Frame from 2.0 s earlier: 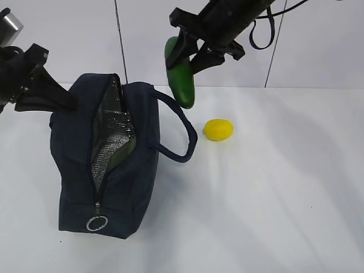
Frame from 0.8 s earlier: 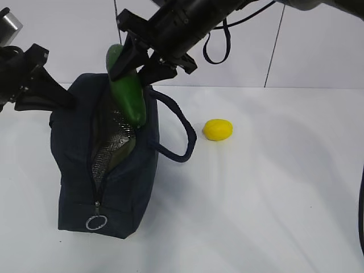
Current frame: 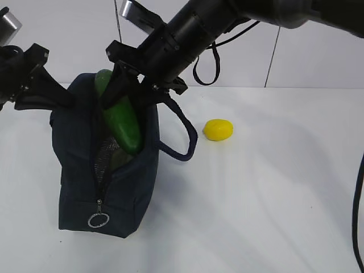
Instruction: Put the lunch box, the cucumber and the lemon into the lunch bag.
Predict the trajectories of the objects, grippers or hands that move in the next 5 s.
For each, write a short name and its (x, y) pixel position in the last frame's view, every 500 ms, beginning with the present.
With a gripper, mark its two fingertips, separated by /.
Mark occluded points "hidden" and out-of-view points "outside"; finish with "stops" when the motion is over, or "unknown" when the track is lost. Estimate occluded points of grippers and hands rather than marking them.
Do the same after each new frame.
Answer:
green cucumber: (118, 112) (115, 117) (111, 122) hidden hidden hidden hidden hidden hidden hidden hidden
robot's right gripper: (103, 105)/(123, 111) (102, 107)/(122, 110) (100, 108)/(122, 114) (101, 102)/(122, 107) (167, 61)/(184, 56) (203, 82)/(215, 72) (214, 104)/(216, 89) (210, 118)/(212, 104) (211, 124)/(214, 110) (215, 135)/(218, 122) (214, 134)/(217, 124)

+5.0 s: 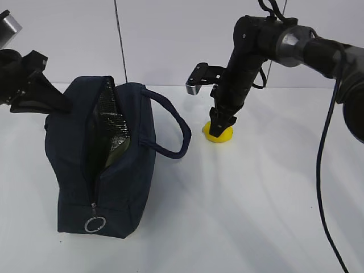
yellow lemon: (218, 131) (217, 131) (213, 91) (175, 60) (141, 50) (112, 76) (104, 86) (100, 102) (103, 131) (95, 169) (95, 169)
robot's right gripper: (214, 135)/(217, 123) (212, 131)/(219, 123) (206, 90)/(218, 86) (166, 39)/(180, 43) (132, 44)/(149, 52) (106, 68)/(123, 74) (98, 75)/(113, 79) (89, 95)/(104, 98) (100, 106)/(113, 102) (95, 95)/(109, 90) (139, 75)/(160, 73)

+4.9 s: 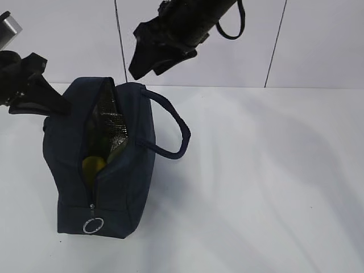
yellow lemon: (95, 169) (95, 169) (95, 169) (95, 169) (102, 167) (132, 160) (161, 154) hidden hidden hidden hidden
navy lunch bag: (101, 156) (101, 156) (101, 156) (101, 157) (107, 154) (136, 144) (164, 134) (176, 135) (184, 139) (189, 141) (184, 138)
pale green lunch box: (114, 158) (114, 158) (114, 158) (114, 158) hidden hidden (177, 134) (183, 137) (190, 141) (193, 144) (188, 141)
robot's left gripper: (89, 110)/(90, 110) (89, 110)/(90, 110) (89, 110)/(89, 110) (89, 110)/(89, 110) (89, 110)/(89, 110) (99, 106)/(100, 106) (153, 107)/(153, 107) (177, 107)/(177, 106) (180, 113)/(181, 112) (177, 108)/(177, 108) (172, 102)/(172, 102)
robot's right gripper: (133, 76)/(152, 72) (149, 81)/(167, 80) (135, 98)/(153, 100) (131, 114)/(150, 113) (134, 125)/(137, 125) (155, 107)/(156, 106) (196, 85)/(197, 85) (221, 105)/(222, 105) (238, 104)/(239, 104) (220, 109)/(221, 109) (217, 110)/(217, 110)

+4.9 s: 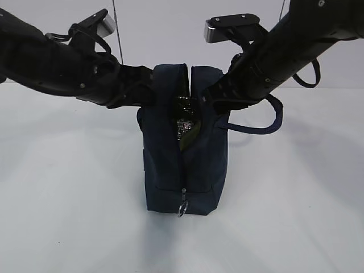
navy lunch bag: (185, 139) (182, 133) (180, 127) (181, 128) (183, 131) (184, 132) (184, 132) (184, 132) (188, 131) (191, 131) (193, 131)
pale green lunch box: (189, 142) (186, 137) (184, 133) (183, 137) (183, 140) (183, 141) (183, 141) (183, 141) (187, 140) (192, 140) (194, 139)
robot's left gripper: (172, 102)/(173, 102) (170, 99)/(170, 99) (166, 95)/(166, 95) (164, 103)/(176, 101) (162, 75)/(180, 75) (175, 89)/(190, 93) (160, 119)/(175, 124) (168, 143)/(181, 149) (179, 148)/(180, 148) (180, 148)/(181, 148) (184, 147)/(184, 147)
robot's right gripper: (217, 111)/(217, 110) (215, 104)/(216, 104) (214, 98)/(214, 97) (207, 102)/(222, 94) (208, 81)/(227, 74) (204, 93)/(223, 88) (201, 147)/(219, 142) (199, 179)/(216, 175) (194, 213)/(209, 209) (196, 213)/(211, 208) (200, 212)/(215, 207)

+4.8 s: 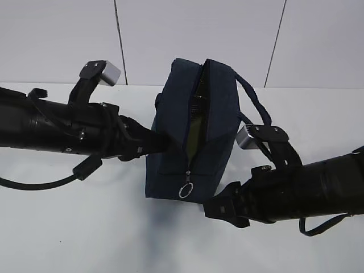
navy lunch bag: (193, 131) (193, 131) (193, 131) (193, 131) (193, 129) (193, 129) (191, 126) (190, 125) (188, 126) (185, 127) (179, 128)
robot's right gripper: (202, 212)/(217, 206) (195, 213)/(210, 207) (176, 204)/(190, 197) (176, 209)/(189, 198) (167, 194)/(181, 184) (171, 194)/(178, 189) (166, 180)/(173, 176) (171, 177)/(171, 176) (171, 179)/(172, 179) (173, 197)/(173, 197) (179, 194)/(180, 194)

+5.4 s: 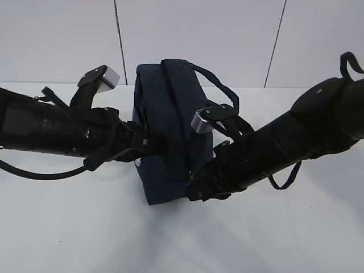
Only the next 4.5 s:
robot's left gripper: (179, 152)/(179, 152) (178, 154)/(178, 154) (178, 154)/(178, 154) (177, 154)/(178, 154) (176, 154)/(176, 154) (176, 153)/(176, 153) (174, 155)/(174, 155) (174, 154)/(174, 154) (173, 154)/(173, 154) (172, 161)/(173, 161)
robot's right gripper: (186, 197)/(187, 197) (188, 194)/(189, 193) (194, 189)/(195, 188) (195, 182)/(195, 181) (187, 163)/(187, 163) (186, 155)/(186, 154) (187, 144)/(188, 143) (188, 129)/(188, 128) (177, 106)/(178, 106) (175, 94)/(176, 94)

